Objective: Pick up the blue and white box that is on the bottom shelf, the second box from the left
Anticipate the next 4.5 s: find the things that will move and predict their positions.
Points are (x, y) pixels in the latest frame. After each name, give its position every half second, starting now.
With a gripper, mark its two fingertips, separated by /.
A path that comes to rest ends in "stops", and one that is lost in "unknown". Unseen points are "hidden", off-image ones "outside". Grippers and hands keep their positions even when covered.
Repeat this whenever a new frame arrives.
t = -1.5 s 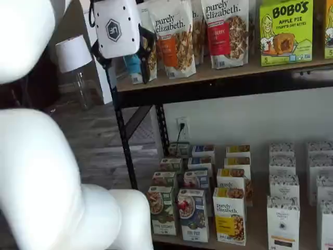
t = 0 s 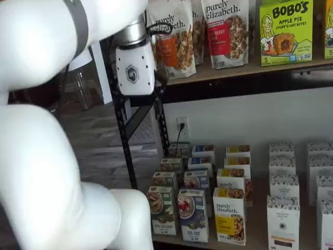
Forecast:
gripper: (130, 114)/(157, 114) (138, 132)/(163, 132) (142, 148)/(166, 148) (145, 160)/(168, 161) (148, 174)/(169, 175) (151, 183)/(172, 186) (159, 187)/(179, 189) (162, 188)/(182, 190) (167, 189)/(186, 190) (173, 189)/(192, 189)

